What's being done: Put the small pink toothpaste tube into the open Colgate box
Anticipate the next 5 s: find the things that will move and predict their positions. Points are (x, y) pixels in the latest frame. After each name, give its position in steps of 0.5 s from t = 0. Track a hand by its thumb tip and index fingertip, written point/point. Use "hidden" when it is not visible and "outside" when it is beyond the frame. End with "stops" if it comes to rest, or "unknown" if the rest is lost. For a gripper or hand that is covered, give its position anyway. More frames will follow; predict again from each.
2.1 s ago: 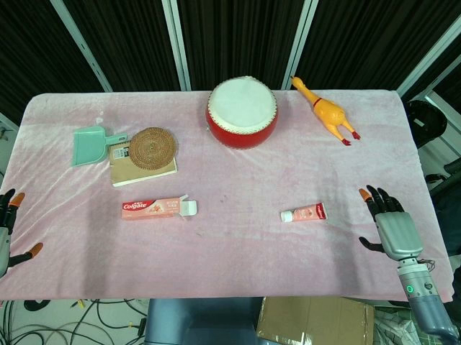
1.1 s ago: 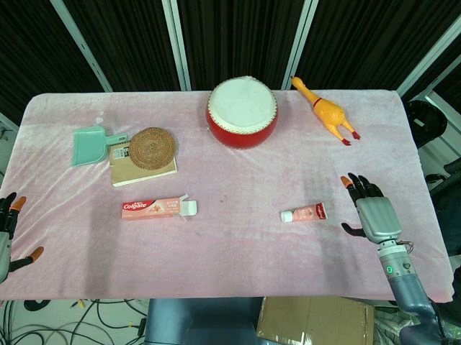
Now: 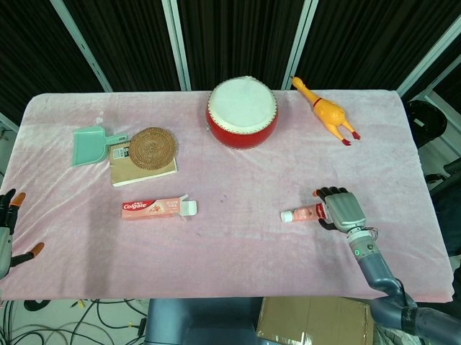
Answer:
small pink toothpaste tube: (304, 213) (304, 213) (304, 214) (303, 211) (304, 207) (307, 205) (309, 204) (311, 201) (309, 190) (303, 171) (293, 170)
pink Colgate box: (156, 208) (156, 208) (156, 208) (156, 208) (156, 208) (156, 208) (157, 208) (160, 207) (182, 196) (211, 192) (221, 188)
left robot hand: (43, 244)/(24, 193) (43, 242)/(24, 192) (43, 242)/(24, 191) (51, 240)/(34, 190) (73, 229)/(65, 183) (108, 220)/(109, 183) (140, 222)/(145, 194) (152, 218)/(156, 199) (172, 208)/(175, 186) (203, 203)/(205, 181) (214, 201)/(215, 179)
right robot hand: (320, 220)/(314, 193) (313, 220)/(307, 200) (310, 221)/(305, 205) (308, 216)/(306, 203) (310, 212)/(308, 199) (312, 211)/(311, 198) (314, 210)/(314, 197) (317, 207)/(315, 193) (316, 195)/(313, 182) (312, 178)/(306, 164) (302, 176)/(295, 163)

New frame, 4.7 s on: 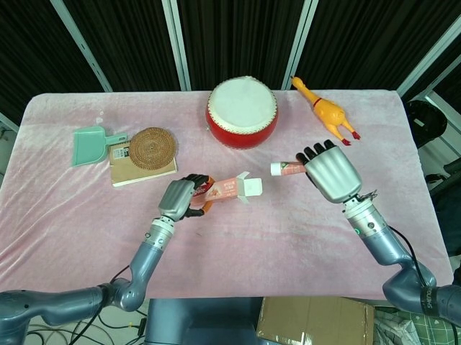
small pink toothpaste tube: (298, 167) (289, 171) (284, 174) (280, 176) (277, 180) (276, 183) (275, 186) (272, 187) (265, 188) (257, 186) (246, 178)
pink Colgate box: (219, 190) (223, 187) (226, 188) (229, 191) (230, 192) (232, 194) (235, 196) (239, 197) (243, 196) (245, 190) (238, 181)
left robot hand: (211, 202)/(212, 180) (216, 200)/(217, 177) (219, 201)/(220, 179) (222, 204)/(223, 182) (223, 205)/(223, 183) (225, 207)/(225, 185) (228, 209)/(228, 186) (233, 209)/(233, 186) (239, 207)/(238, 184) (242, 202)/(242, 179) (234, 195)/(232, 171)
right robot hand: (308, 174)/(301, 160) (299, 177)/(291, 164) (293, 179)/(285, 168) (288, 183)/(280, 171) (285, 187)/(277, 175) (282, 190)/(274, 179) (279, 192)/(271, 182) (276, 193)/(269, 183) (275, 194)/(263, 178) (272, 193)/(253, 166) (286, 177)/(263, 143)

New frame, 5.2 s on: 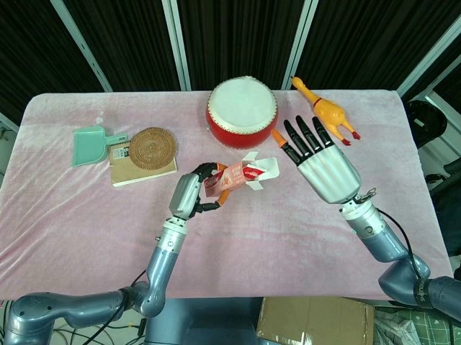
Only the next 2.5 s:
small pink toothpaste tube: (241, 175) (232, 174) (226, 176) hidden hidden hidden
pink Colgate box: (233, 177) (225, 177) (223, 178) (222, 179) (198, 184) (181, 203)
left robot hand: (228, 191)/(225, 167) (220, 192)/(216, 168) (219, 193)/(215, 168) (219, 195)/(213, 171) (192, 198)/(191, 175) (170, 217)/(175, 183)
right robot hand: (297, 167)/(273, 131) (312, 159)/(288, 118) (316, 159)/(291, 116) (317, 159)/(292, 115) (324, 160)/(300, 117) (328, 163)/(307, 119)

